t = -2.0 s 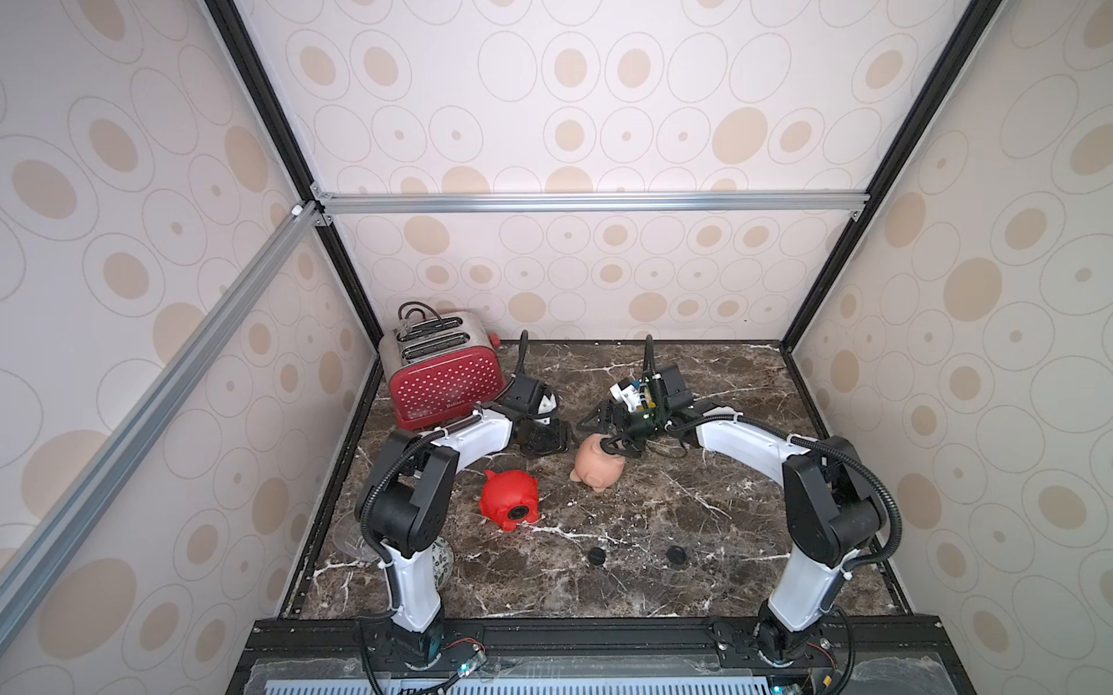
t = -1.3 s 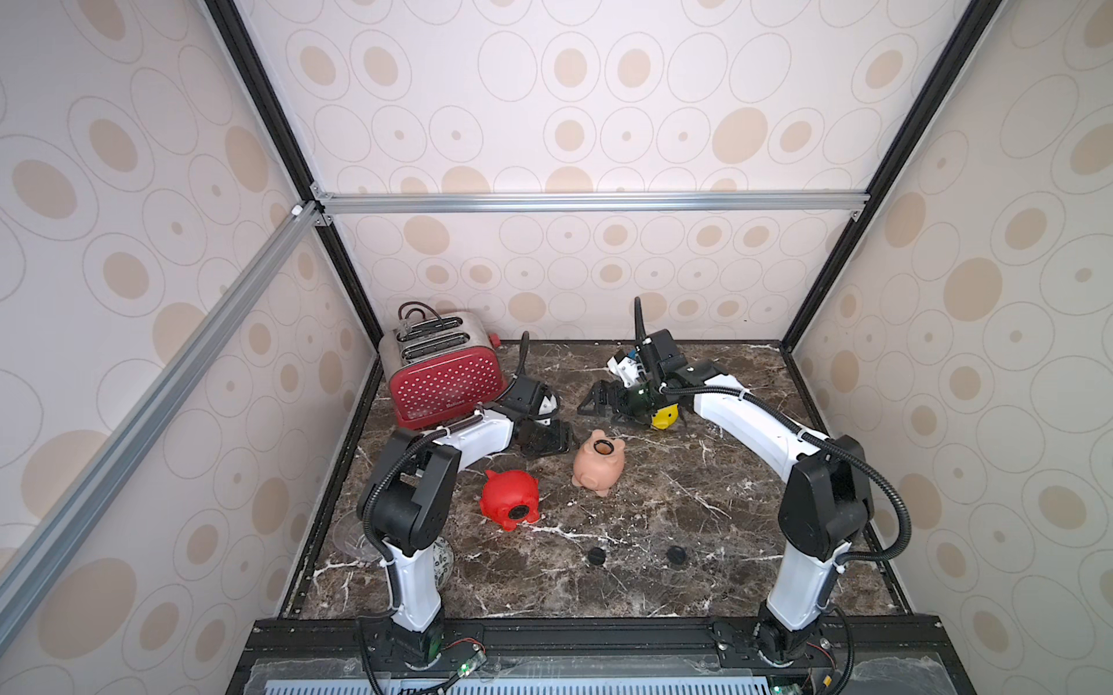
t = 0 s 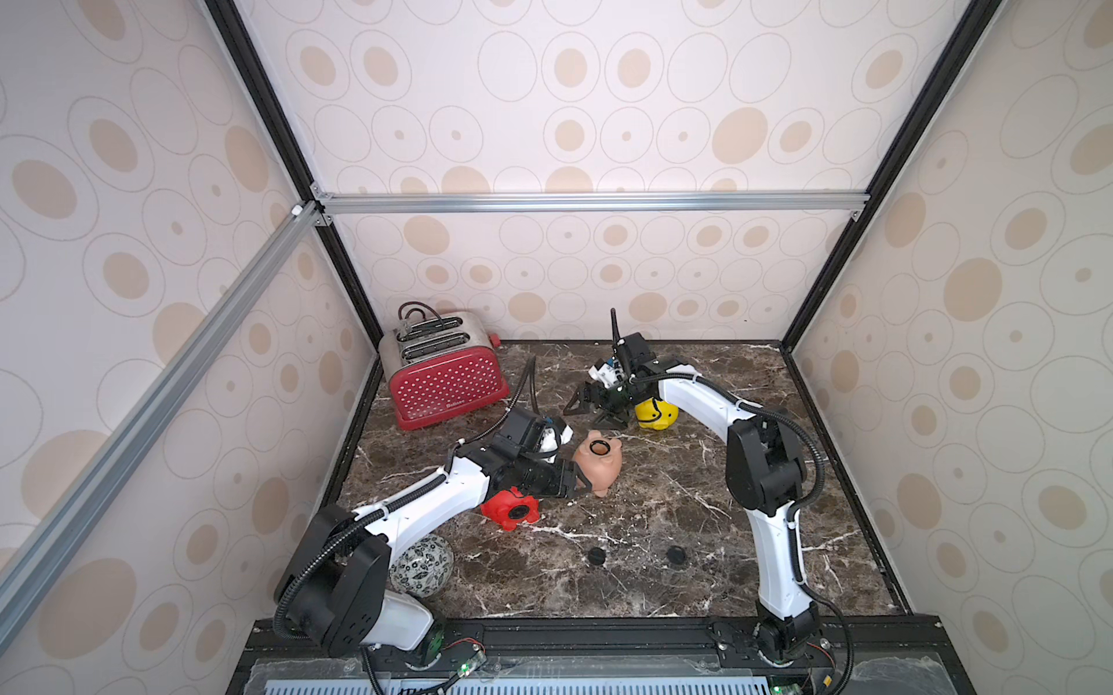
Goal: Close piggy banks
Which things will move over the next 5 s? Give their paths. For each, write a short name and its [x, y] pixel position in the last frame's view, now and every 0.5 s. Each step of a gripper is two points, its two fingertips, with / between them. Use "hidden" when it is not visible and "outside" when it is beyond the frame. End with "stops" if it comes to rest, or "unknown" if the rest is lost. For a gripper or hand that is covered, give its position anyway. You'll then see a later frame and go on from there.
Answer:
robot's right gripper: [563, 412]/[589, 425] [564, 424]/[589, 437] [577, 435]/[602, 449] [590, 447]/[615, 461] [601, 451]/[627, 465] [588, 415]/[612, 428] [570, 416]/[591, 431] [569, 426]/[590, 441] [574, 429]/[594, 443] [591, 436]/[612, 451] [603, 440]/[625, 458]

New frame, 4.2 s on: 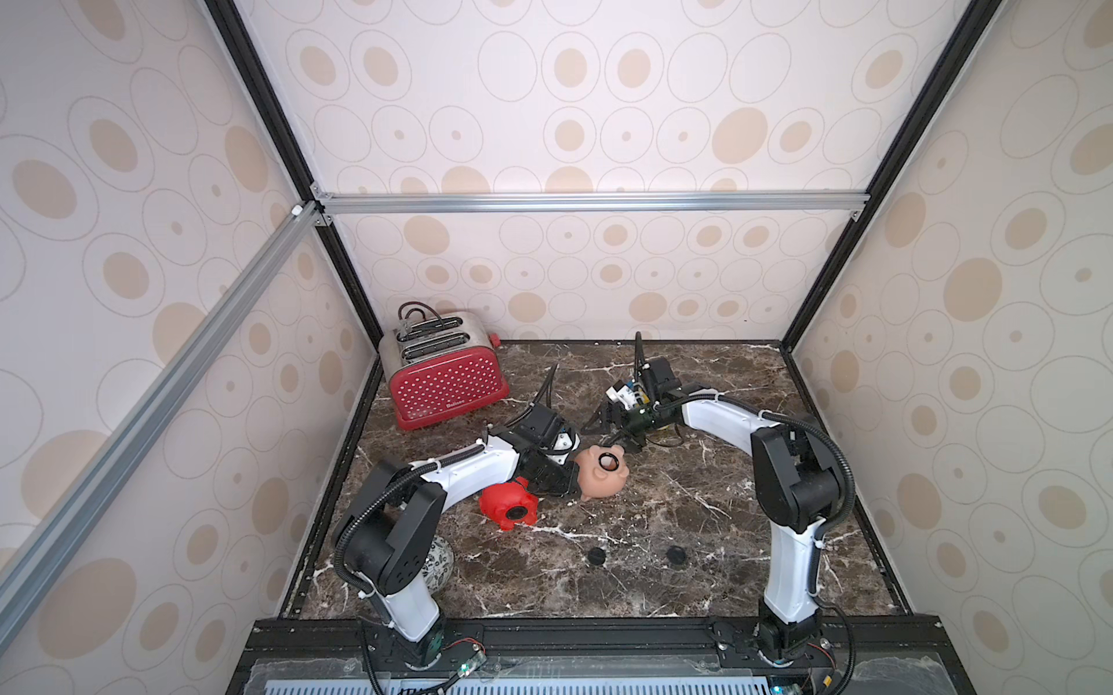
robot's left gripper: [577, 494]/[580, 494] [580, 485]/[584, 485] [583, 473]/[587, 473] [580, 462]/[583, 462] [573, 462]/[578, 462] [591, 491]/[595, 491] [594, 488]/[599, 488] [588, 475]/[592, 475] [584, 470]/[588, 470] [580, 470]/[585, 470] [568, 450]/[573, 450]
robot's right gripper: [581, 432]/[601, 447] [598, 437]/[619, 453] [603, 442]/[625, 462] [603, 439]/[626, 460] [602, 432]/[626, 451] [608, 446]/[632, 465] [612, 449]/[636, 470] [615, 449]/[638, 473] [610, 453]/[633, 478] [607, 454]/[630, 480] [630, 457]/[662, 469]

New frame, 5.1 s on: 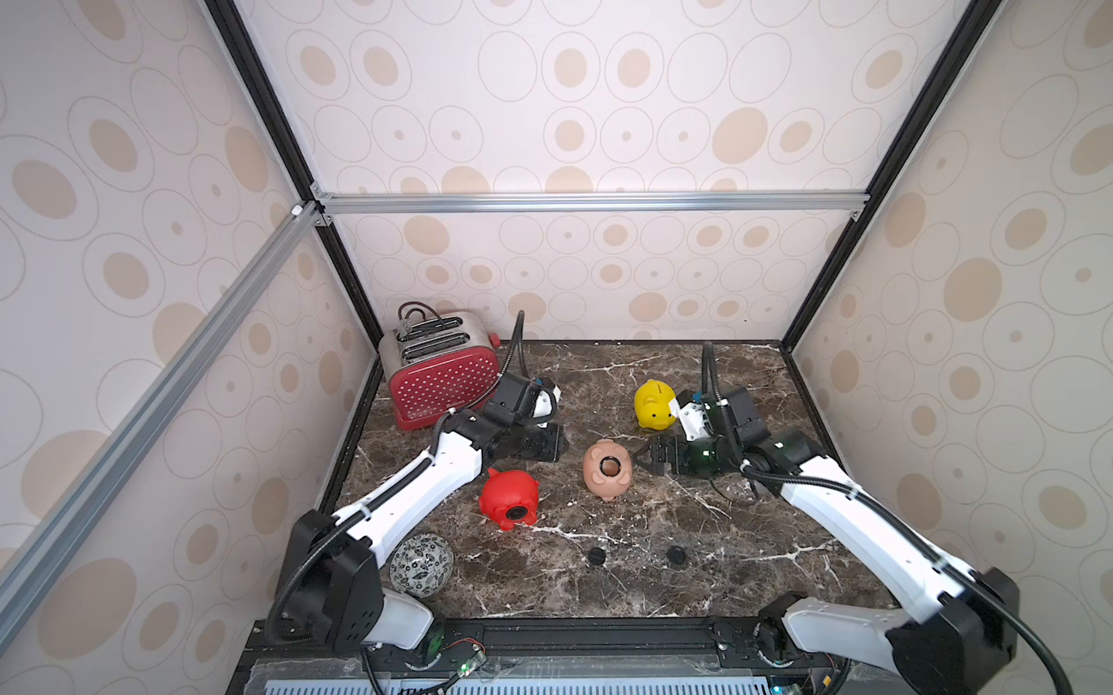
robot's left gripper: [561, 446]/[567, 446] [491, 436]/[497, 437] [456, 448]/[464, 448] [448, 448]/[461, 448] [424, 450]/[479, 448] stops
robot's right gripper: [635, 458]/[669, 462] [633, 497]/[651, 477] [603, 550]/[612, 532] [594, 563]/[599, 548] [594, 561]/[596, 554] [594, 564]/[597, 555] [594, 561]/[597, 553] stops

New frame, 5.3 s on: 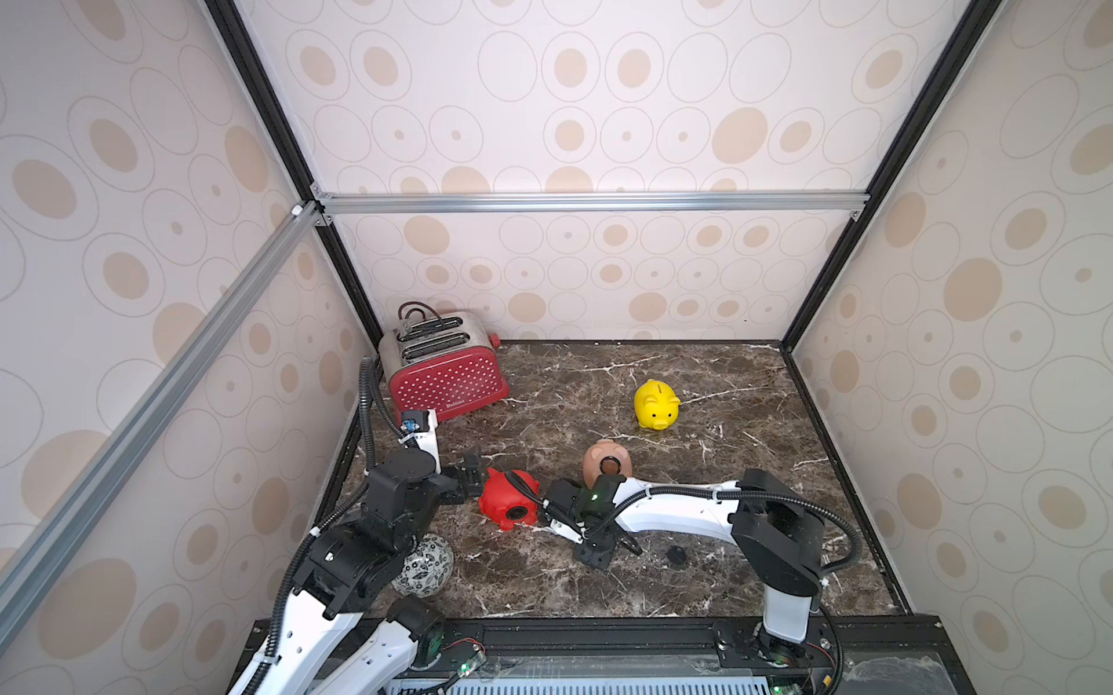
robot's left gripper: [423, 450]/[478, 448] [423, 451]/[479, 448] [425, 451]/[480, 448] [425, 451]/[480, 448] [425, 451]/[480, 448] [425, 451]/[480, 448] [426, 451]/[481, 449] [427, 451]/[482, 449] [428, 451]/[483, 449] [459, 440]/[509, 440] [513, 427]/[554, 427]
robot's right gripper: [594, 553]/[596, 547] [593, 552]/[596, 545] [593, 557]/[599, 539] [590, 551]/[596, 538] [594, 548]/[596, 542] [594, 549]/[598, 541] [595, 549]/[598, 542] [595, 547]/[596, 545] [597, 542]/[597, 542] [607, 516]/[607, 516] [628, 460]/[628, 460]

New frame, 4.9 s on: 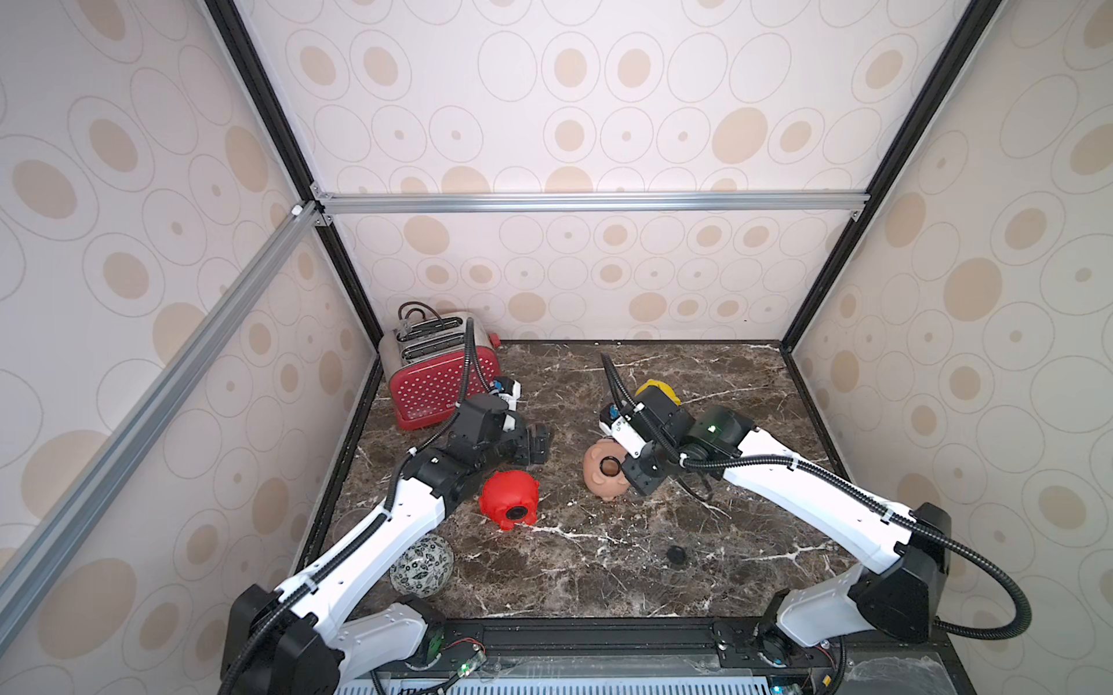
robot's left gripper: [506, 428]/[550, 431] [530, 429]/[566, 426] [535, 434]/[569, 431] [533, 436]/[567, 432] [532, 441]/[567, 438] stops
robot's right gripper: [629, 468]/[629, 468] [619, 458]/[619, 458] [614, 449]/[614, 449] [618, 462]/[618, 462] [611, 468]/[611, 468] stops

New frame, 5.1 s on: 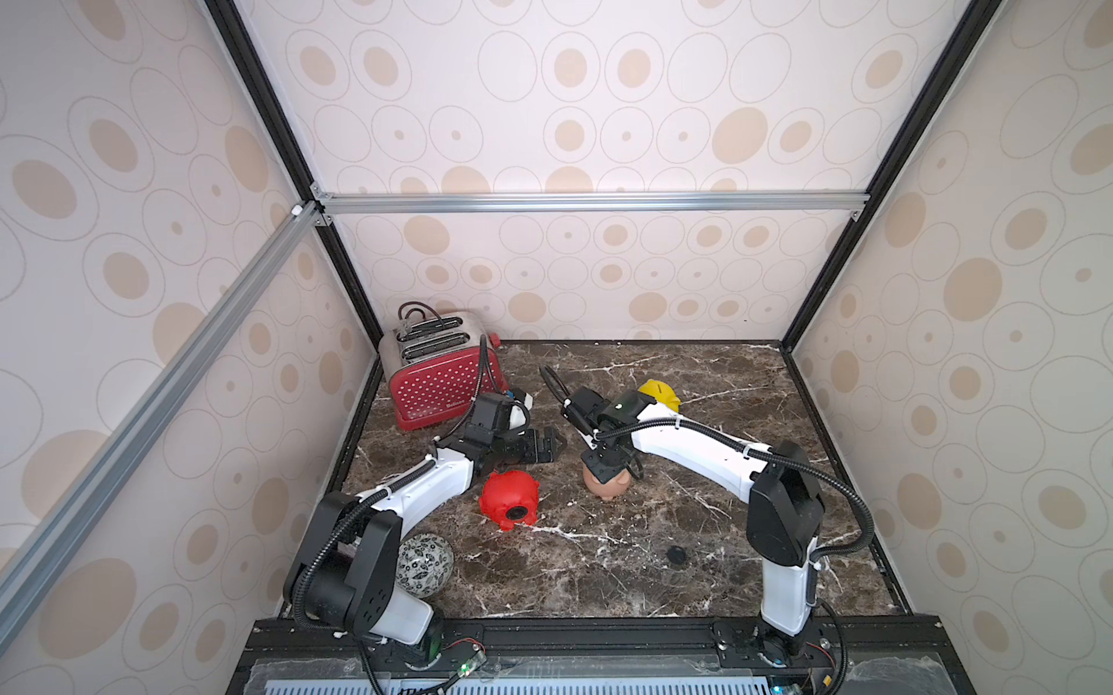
robot's left gripper: [530, 447]/[565, 443] [530, 447]/[565, 443] [530, 447]/[565, 443] [530, 448]/[565, 444] [530, 448]/[565, 445] [531, 450]/[566, 446] [535, 453]/[568, 449] [556, 448]/[583, 443] [569, 446]/[592, 440] [578, 444]/[597, 436] [583, 450]/[601, 443]

